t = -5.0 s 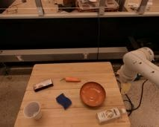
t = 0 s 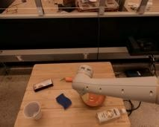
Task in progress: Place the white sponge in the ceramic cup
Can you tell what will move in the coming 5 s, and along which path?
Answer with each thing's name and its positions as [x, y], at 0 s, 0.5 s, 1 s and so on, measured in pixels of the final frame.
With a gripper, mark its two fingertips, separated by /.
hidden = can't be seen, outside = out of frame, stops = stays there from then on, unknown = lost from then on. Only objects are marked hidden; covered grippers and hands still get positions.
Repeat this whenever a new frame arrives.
robot's right gripper: [84, 99]/[75, 82] [81, 98]/[72, 82] [77, 97]/[68, 81] [73, 98]/[64, 83] [71, 99]/[62, 84] [70, 100]/[61, 85] [68, 101]/[60, 86] [67, 102]/[59, 87] stops

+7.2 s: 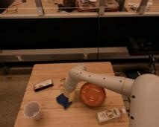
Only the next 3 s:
robot's right gripper: [68, 100]/[59, 87] [68, 100]/[59, 87] [67, 100]/[58, 86] [69, 103]/[62, 88] [69, 108]/[65, 92] [68, 109]/[64, 92] [68, 108]/[64, 92]

